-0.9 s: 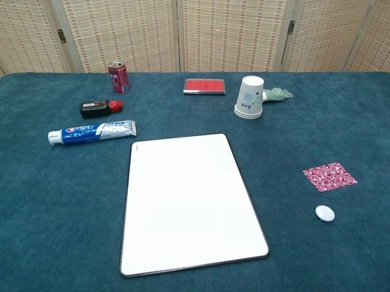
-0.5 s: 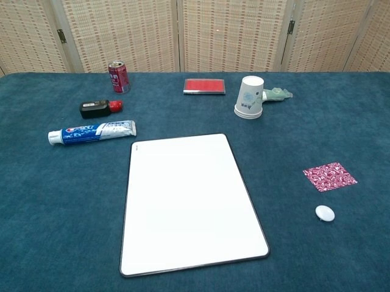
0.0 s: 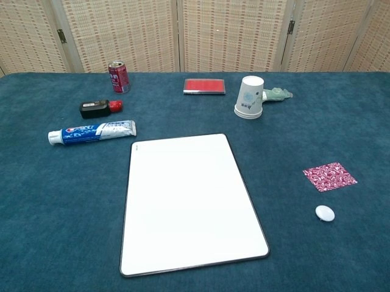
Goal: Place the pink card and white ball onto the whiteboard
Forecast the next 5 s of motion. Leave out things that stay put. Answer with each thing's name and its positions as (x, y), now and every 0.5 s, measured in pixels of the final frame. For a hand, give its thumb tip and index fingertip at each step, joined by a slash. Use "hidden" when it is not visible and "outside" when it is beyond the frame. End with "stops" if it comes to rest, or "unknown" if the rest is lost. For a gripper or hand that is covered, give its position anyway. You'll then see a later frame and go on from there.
pink patterned card: (330, 176) (330, 176) (330, 176) (330, 176) (330, 176) (330, 176) (331, 178) (320, 168) (270, 164) (215, 180) (197, 189)
silver and black robot hand: outside outside (365, 183)/(336, 148) (354, 188)/(327, 156) (346, 190)/(321, 162) (343, 189)/(320, 164) (344, 189)/(321, 165) (333, 178)/(312, 154) (286, 173)/(263, 151) (234, 181)/(214, 149) (262, 187)/(238, 156)

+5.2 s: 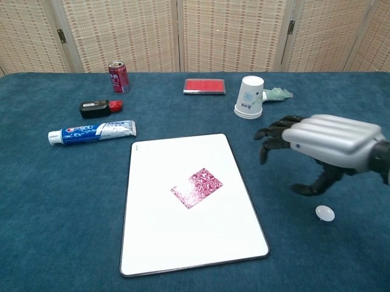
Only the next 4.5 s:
white round magnet: (325, 213) (325, 213) (325, 213) (326, 214) (324, 215) (320, 206) (263, 186) (212, 180) (199, 183) (198, 184)
silver and black robot hand: (292, 188)/(263, 162) (336, 210)/(310, 188) (337, 223)/(314, 202) (336, 223)/(318, 206) (333, 223)/(316, 207) (328, 213)/(312, 197) (270, 194)/(256, 178) (220, 187)/(207, 173) (209, 187)/(191, 170) (239, 156)/(216, 132)

